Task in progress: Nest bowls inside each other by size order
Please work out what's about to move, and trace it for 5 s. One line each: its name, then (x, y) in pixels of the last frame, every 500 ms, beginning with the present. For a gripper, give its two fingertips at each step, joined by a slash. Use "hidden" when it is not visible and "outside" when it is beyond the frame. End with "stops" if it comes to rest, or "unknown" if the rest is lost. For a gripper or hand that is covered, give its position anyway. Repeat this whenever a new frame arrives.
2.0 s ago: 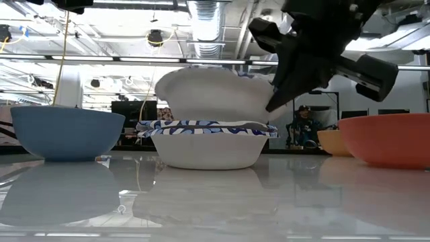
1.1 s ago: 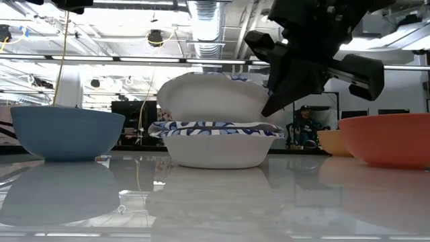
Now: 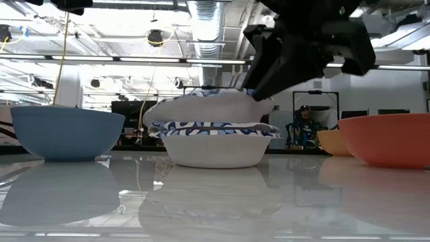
white paper bowl with blue patterned rim: (209, 118) (213, 133) stops
robot's left gripper: (94, 1)/outside (93, 4)/outside (93, 6)/outside (92, 8)/(74, 1) (92, 6)/outside (100, 26)/(89, 18) (100, 44)/(93, 34) (103, 65)/(98, 56) (105, 79)/(101, 71) (110, 44)/(105, 34) (110, 44)/(105, 34)
robot's right gripper: (255, 97)/(242, 90) (262, 94)/(248, 89) (262, 98)/(251, 95) (264, 107)/(254, 104) (241, 91)/(236, 91) (226, 89)/(232, 89) (248, 57)/(253, 59) (303, 69)/(311, 67) (337, 95)/(345, 90) (354, 121)/(360, 116) (336, 127)/(340, 124)

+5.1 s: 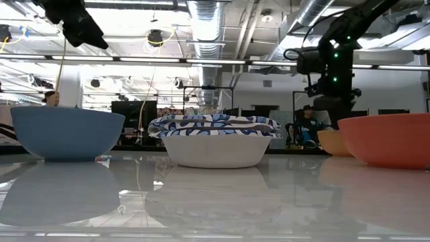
small orange bowl: (341, 143) (341, 143) (343, 141) (332, 128) (298, 105) (262, 84) (242, 57) (216, 29) (205, 34) (212, 65) (217, 87)
robot's left gripper: (110, 44)/(105, 34) (110, 45)/(106, 35) (111, 46)/(107, 37) (112, 46)/(107, 38) (113, 45)/(107, 39) (113, 45)/(108, 40) (113, 46)/(108, 40) (113, 46)/(108, 40) (113, 46)/(108, 40) (108, 51)/(103, 45) (107, 52)/(102, 46)
robot's right gripper: (336, 128)/(340, 125) (333, 133)/(337, 130) (343, 139)/(344, 139) (325, 131)/(325, 130) (287, 103)/(287, 103) (264, 87)/(264, 87) (252, 68)/(251, 68) (234, 14)/(233, 14) (226, 34)/(225, 34) (250, 83)/(249, 83) (250, 97)/(249, 97)

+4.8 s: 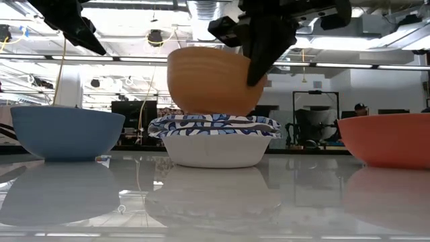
small orange bowl: (216, 81) (218, 93) (219, 104) (219, 108) (215, 107) (218, 118) (219, 119) (219, 119) (215, 123) stops
robot's right gripper: (250, 86)/(249, 86) (251, 102)/(251, 102) (253, 105)/(252, 105) (253, 106)/(252, 106) (245, 106)/(244, 106) (251, 119)/(249, 119) (252, 121)/(250, 121) (250, 121)/(249, 121) (251, 122)/(244, 122) (251, 122)/(240, 122) (251, 120)/(235, 121)

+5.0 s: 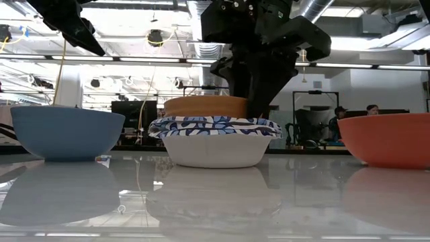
robot's left gripper: (106, 52)/(101, 46) (106, 53)/(101, 47) (105, 53)/(100, 47) (103, 53)/(97, 46) (105, 52)/(97, 46) (104, 53)/(97, 47) (101, 65)/(93, 60) (115, 39)/(106, 30) outside outside (113, 16)/(106, 5)
robot's right gripper: (251, 120)/(235, 121) (246, 88)/(232, 92) (320, 89)/(312, 94) (351, 47)/(347, 50) (291, 41)/(299, 41) (249, 91)/(257, 91) (243, 118)/(250, 118) (235, 117)/(243, 118) (238, 132)/(246, 132) (240, 136)/(246, 137) (242, 136)/(243, 136)

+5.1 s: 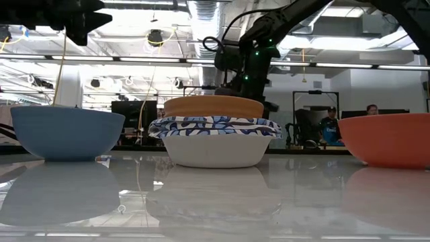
small white ribbed bowl: hidden hidden hidden hidden (217, 91) (215, 69) (212, 46) (213, 34) (216, 36) (216, 40) (218, 50)
robot's left gripper: (113, 16)/(106, 6) (113, 19)/(106, 9) (116, 32)/(110, 22) (116, 41)/(111, 32) (117, 53)/(115, 45) (117, 58)/(115, 50) (117, 67)/(115, 59) (118, 61)/(116, 52) (117, 59)/(116, 50) (117, 70)/(116, 63) (117, 70)/(115, 62)
robot's right gripper: (242, 136)/(242, 136) (239, 129)/(239, 129) (239, 119)/(240, 119) (234, 112)/(235, 112) (231, 87)/(231, 87) (213, 56)/(214, 57) (225, 52)/(225, 53) (226, 56)/(226, 57) (228, 59)/(228, 60) (228, 62)/(229, 63) (229, 77)/(230, 78)

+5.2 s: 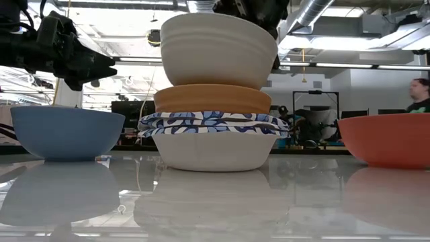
small orange bowl: (212, 118) (212, 118) (212, 118) (214, 112) (210, 114) (210, 113) (210, 113) (210, 113) (204, 116) stops
small white ribbed bowl: (218, 54) (216, 69) (218, 81) (216, 93) (210, 101) (210, 96) (210, 91) (210, 93) (203, 104) stops
robot's right gripper: (231, 78)/(232, 79) (230, 89)/(230, 89) (230, 95)/(231, 96) (229, 109)/(230, 110) (227, 106)/(229, 110) (220, 99)/(222, 104) (219, 96)/(221, 101) (218, 96)/(220, 101) (212, 97)/(214, 102) (214, 94)/(223, 108) (214, 80)/(224, 95)

